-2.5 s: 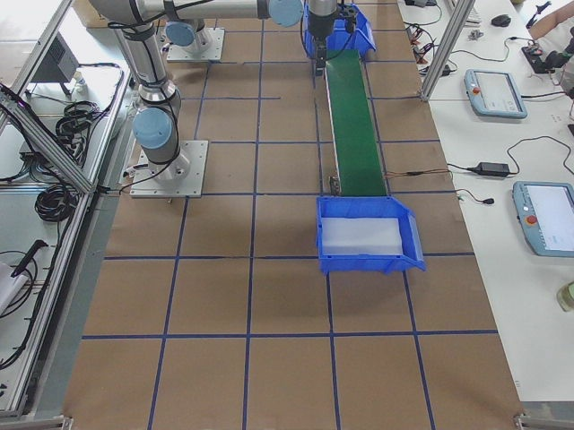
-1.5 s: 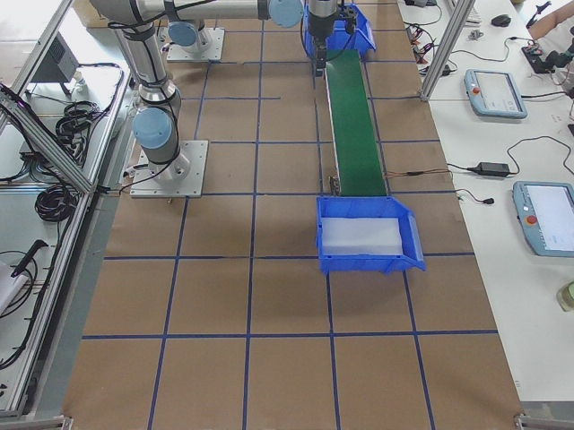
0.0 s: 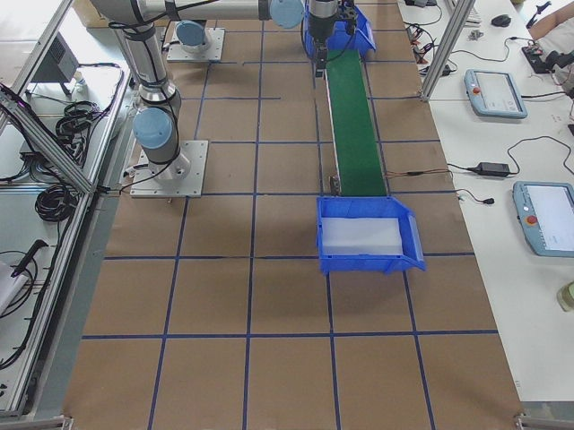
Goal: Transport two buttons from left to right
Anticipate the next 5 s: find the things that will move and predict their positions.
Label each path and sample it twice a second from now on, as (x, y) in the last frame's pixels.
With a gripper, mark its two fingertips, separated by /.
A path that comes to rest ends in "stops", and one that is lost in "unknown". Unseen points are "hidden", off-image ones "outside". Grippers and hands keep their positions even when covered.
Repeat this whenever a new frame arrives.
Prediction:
right gripper: (333, 29)/(333, 23) (333, 29)/(333, 24) (333, 30)/(333, 24) (334, 31)/(334, 26) (337, 35)/(337, 30) (341, 54)/(341, 49) (343, 65)/(343, 58) (342, 58)/(342, 50) (340, 42)/(340, 34) (339, 29)/(339, 23) (340, 25)/(340, 19)

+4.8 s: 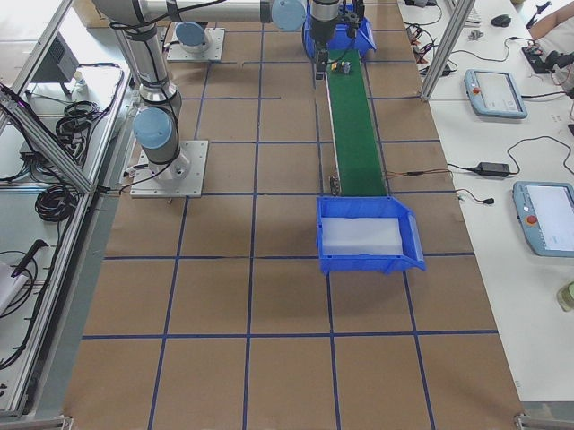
yellow push button: (340, 67) (340, 69) (341, 71) (341, 73) (341, 75) (342, 77) (342, 78) (342, 80) (343, 82) (343, 84) (344, 86)
right gripper: (339, 25)/(339, 19) (342, 24)/(342, 18) (345, 23)/(345, 17) (344, 25)/(344, 20) (339, 30)/(339, 25) (336, 35)/(336, 29) (339, 42)/(339, 36) (342, 49)/(342, 43) (344, 55)/(344, 49) (339, 47)/(339, 41) (335, 40)/(335, 34)

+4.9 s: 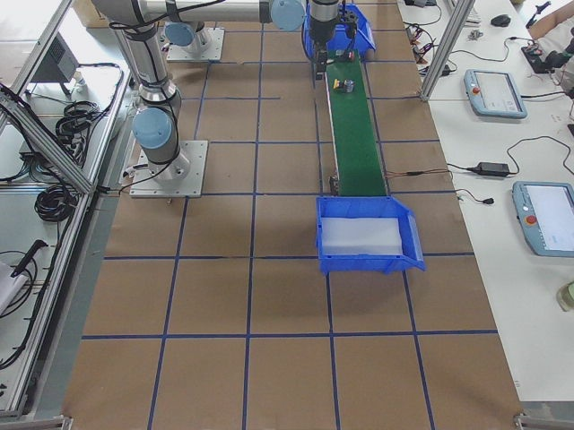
yellow push button: (343, 86) (344, 88) (344, 89) (344, 91) (344, 94) (345, 96) (346, 98) (346, 100) (346, 102) stops
red push button: (345, 56) (345, 57) (345, 59) (346, 60) (346, 62) (346, 64) (346, 66) (346, 67) (347, 69) stops

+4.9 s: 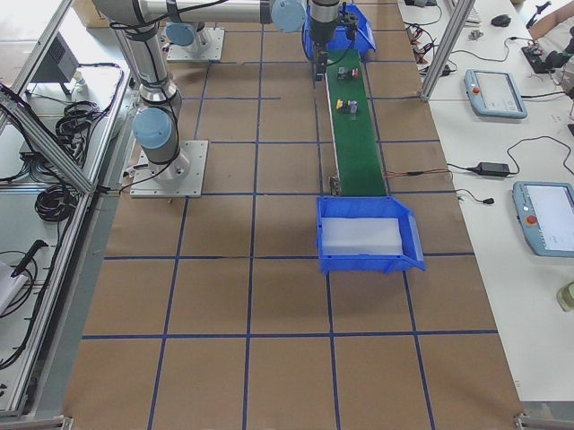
yellow push button: (346, 106) (347, 108) (347, 111) (348, 113) (348, 116) (349, 118) (350, 120) (350, 122) (356, 125) (364, 147) (370, 188)
left gripper: (319, 81)/(319, 74) (325, 82)/(325, 75) (331, 85)/(331, 77) (338, 91)/(337, 83) (347, 103)/(346, 93) (358, 120)/(357, 109) (355, 128)/(353, 118) (355, 127)/(353, 120) (360, 130)/(359, 123) (368, 152)/(367, 145) (375, 192)/(374, 185)

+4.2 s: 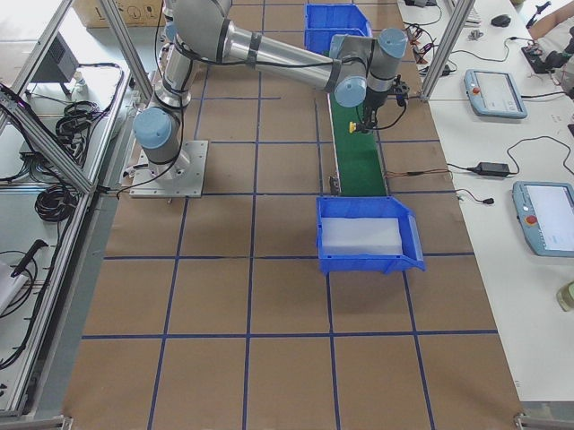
yellow push button: (361, 127) (367, 167) (373, 208) (375, 232) (372, 242) stops
red push button: hidden hidden (352, 97) (352, 98) (352, 100) (353, 102) (354, 104) (354, 107) (354, 109) stops
left gripper: (365, 132)/(364, 125) (372, 172)/(371, 165) (379, 212)/(377, 205) (381, 236)/(379, 228) (378, 246)/(376, 237) (384, 251)/(381, 237) (389, 228)/(385, 211) (386, 179)/(383, 165) (382, 133)/(379, 121) (360, 126)/(358, 114) (358, 125)/(356, 114)

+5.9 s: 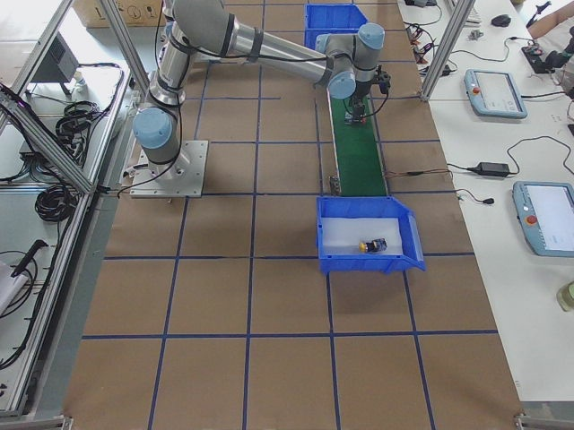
red push button: (355, 117) (358, 117) (360, 117) (362, 116) (372, 147) (382, 177) (381, 199) (377, 219) (374, 233) stops
left gripper: (356, 124)/(355, 115) (358, 123)/(357, 114) (360, 122)/(359, 114) (361, 121)/(361, 114) (370, 151)/(369, 144) (379, 183)/(378, 174) (379, 205)/(377, 196) (376, 225)/(374, 215) (376, 232)/(373, 220) (380, 208)/(375, 192) (383, 193)/(377, 176)

